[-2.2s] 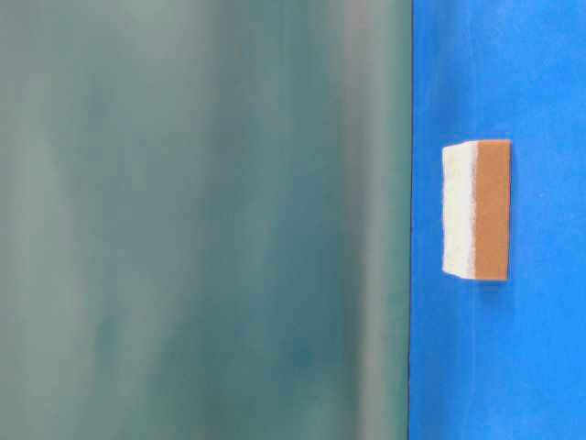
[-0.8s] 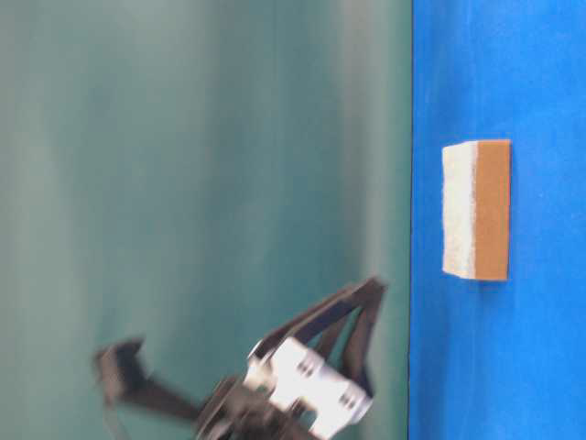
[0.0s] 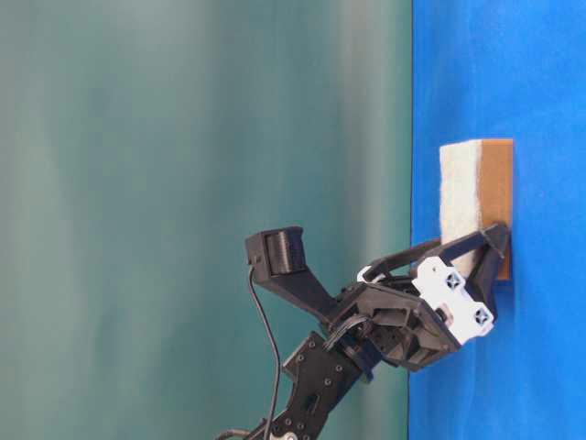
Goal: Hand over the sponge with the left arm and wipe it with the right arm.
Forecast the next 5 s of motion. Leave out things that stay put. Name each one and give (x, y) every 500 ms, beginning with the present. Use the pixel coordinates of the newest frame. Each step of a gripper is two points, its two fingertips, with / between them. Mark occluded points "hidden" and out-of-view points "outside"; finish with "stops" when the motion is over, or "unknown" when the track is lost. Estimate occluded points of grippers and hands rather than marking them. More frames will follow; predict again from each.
white and brown sponge: (476, 210) (463, 213) (415, 219) (367, 226) (369, 226) (370, 227) (373, 230) (377, 232) (373, 224) (371, 214) (442, 211)
left gripper: (504, 228)/(482, 231) (481, 236)/(473, 237) (438, 248)/(431, 249) (396, 261)/(389, 260) (398, 262)/(392, 261) (396, 262)/(390, 261) (396, 263)/(390, 262) (395, 263)/(386, 262) (368, 277)/(352, 274) (278, 371)/(268, 364) (273, 386)/(261, 378)
right gripper: outside outside outside outside (189, 58)/(178, 63) (290, 154)/(277, 167) (353, 198)/(337, 206) (391, 223)/(376, 223) (377, 211)/(371, 210) (376, 201)/(369, 199) (443, 198)/(436, 196)

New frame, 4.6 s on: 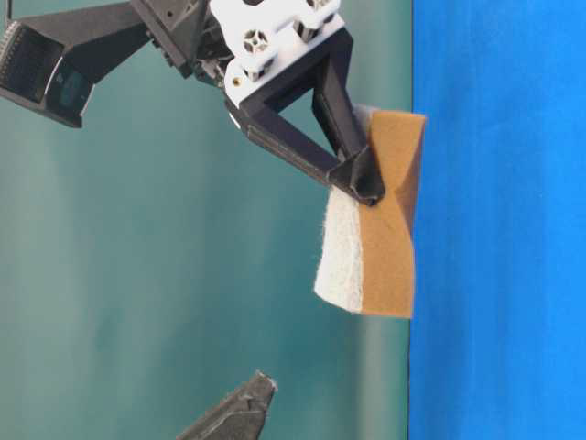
white and brown sponge: (372, 214) (462, 210) (534, 208) (547, 201) (500, 193) (568, 200) (574, 193) (517, 184) (561, 190) (576, 189) (570, 185)
left gripper: (273, 382)/(262, 374) (273, 387)/(261, 379) (272, 392)/(260, 384) (272, 395)/(260, 387) stops
right gripper: (376, 201)/(370, 199) (462, 197)/(454, 195) (538, 196)/(530, 194) (552, 191)/(544, 189) (506, 185)/(499, 184) (569, 181)/(568, 179) (578, 181)/(572, 179) (521, 177)/(513, 175) (566, 175)/(562, 173) (581, 176)/(576, 174) (574, 177)/(566, 175)

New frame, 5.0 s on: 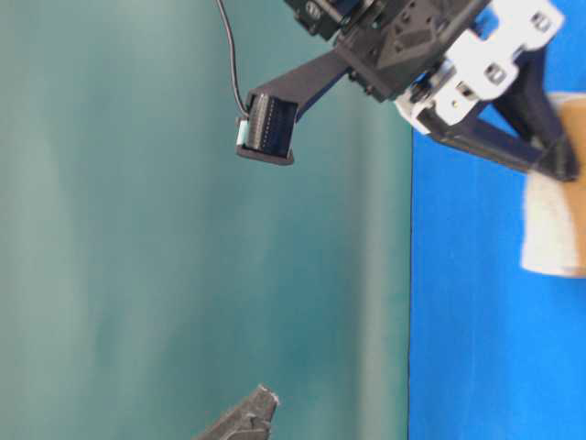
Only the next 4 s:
white and brown sponge: (570, 185) (562, 187) stops
right gripper: (574, 177)/(565, 175) (569, 179)/(548, 177) (560, 181)/(528, 178) (532, 184)/(491, 181) (384, 157)/(356, 163) (327, 149)/(306, 161) (247, 91)/(236, 101) outside outside

